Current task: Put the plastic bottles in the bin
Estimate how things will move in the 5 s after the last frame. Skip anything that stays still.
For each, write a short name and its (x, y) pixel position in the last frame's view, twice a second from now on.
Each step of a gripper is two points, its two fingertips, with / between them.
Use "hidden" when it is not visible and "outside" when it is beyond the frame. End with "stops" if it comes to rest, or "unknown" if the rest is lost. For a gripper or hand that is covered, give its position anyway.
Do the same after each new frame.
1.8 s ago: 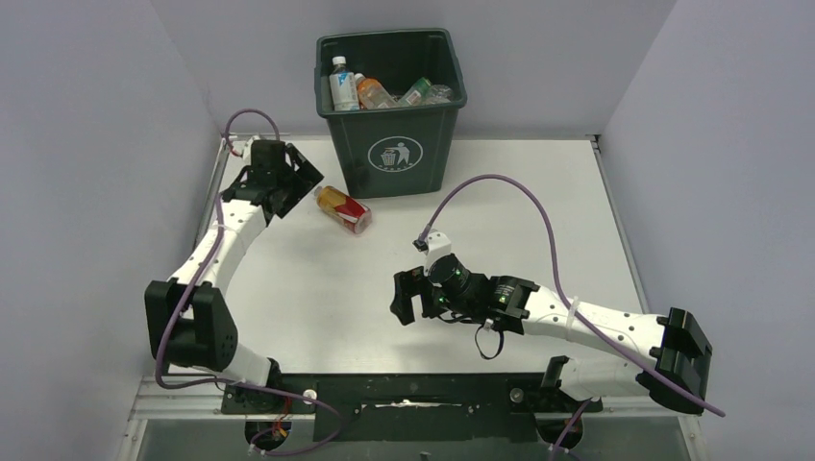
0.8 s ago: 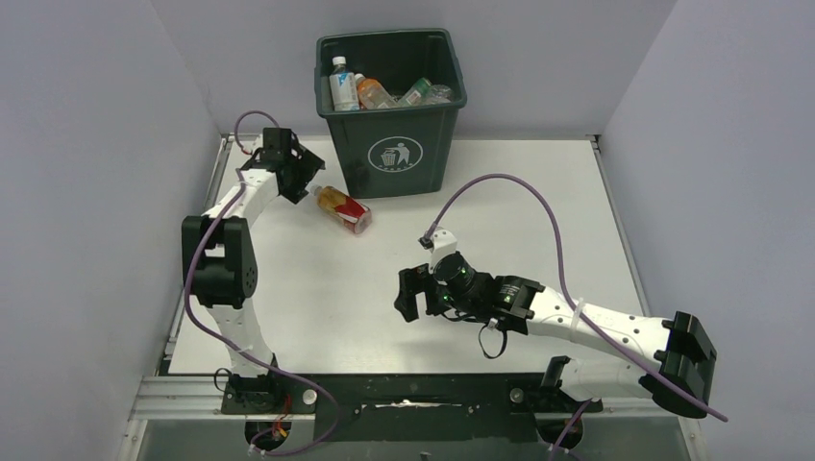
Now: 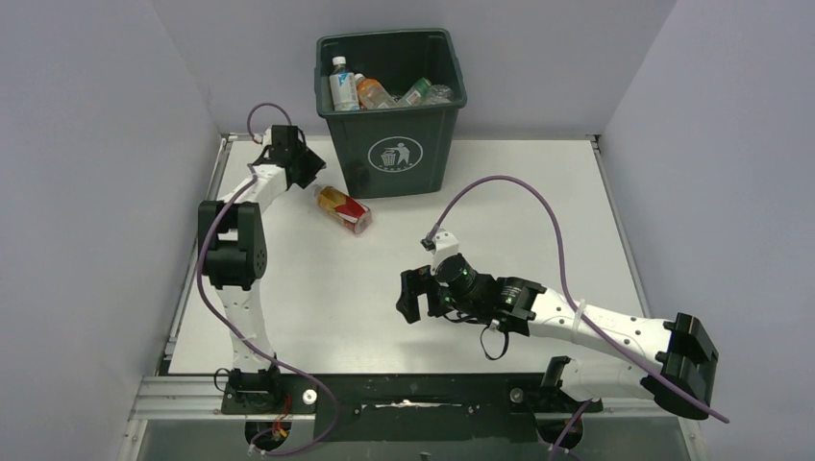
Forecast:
amber drink bottle with red label: (343, 209) (348, 216) (354, 242) (362, 259) (369, 272) (367, 268) (368, 269) stops
robot's left gripper: (315, 176)/(323, 167) (329, 193)/(338, 185) (334, 221)/(344, 214) (349, 246)/(360, 239) (340, 228)/(368, 219) (345, 238)/(373, 237) (357, 248)/(385, 252) (363, 256)/(391, 264) (366, 259)/(394, 268) (361, 258)/(392, 262) (363, 249)/(395, 250)

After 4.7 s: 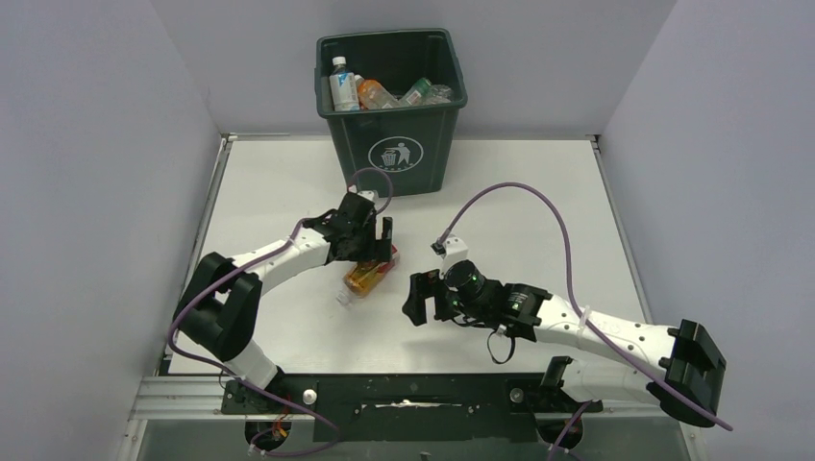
amber drink bottle with red label: (369, 273) (368, 275) (367, 275) (367, 275) (367, 274) (368, 274) (373, 262) (388, 223) (391, 172) (379, 109) (368, 68)
robot's left gripper: (359, 256)/(391, 257) (361, 251)/(393, 253) (360, 253)/(392, 258) (364, 252)/(394, 260) (365, 252)/(394, 264) (368, 253)/(391, 263) (374, 241)/(396, 250) (389, 202)/(412, 211) (398, 138)/(423, 144) (372, 74)/(391, 72) (349, 17)/(355, 8)

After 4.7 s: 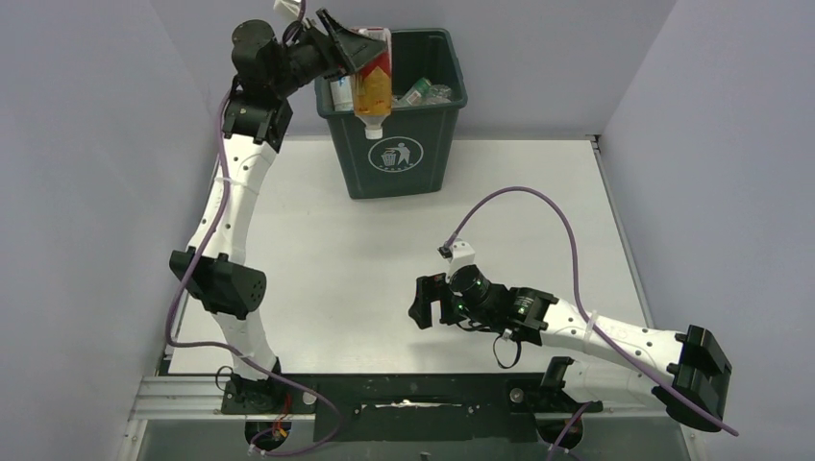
amber drink bottle with red label: (372, 79) (364, 58) (356, 50) (346, 92) (340, 96) stops
robot's left gripper: (369, 48)/(383, 43) (349, 12)/(353, 1) (343, 15)/(350, 6) (349, 48)/(366, 37) (338, 52)/(363, 43) (311, 77)/(345, 75) (291, 151)/(329, 149) (291, 209)/(327, 203) (278, 240)/(313, 231) (269, 234)/(304, 226) (265, 236)/(300, 228)
robot's right gripper: (410, 312)/(444, 301) (410, 313)/(444, 302) (411, 312)/(445, 301) (413, 313)/(447, 303) (408, 298)/(444, 288) (415, 263)/(455, 250) (508, 195)/(552, 200) (539, 221)/(581, 232) (542, 244)/(580, 256) (552, 235)/(588, 247) (557, 233)/(593, 245)

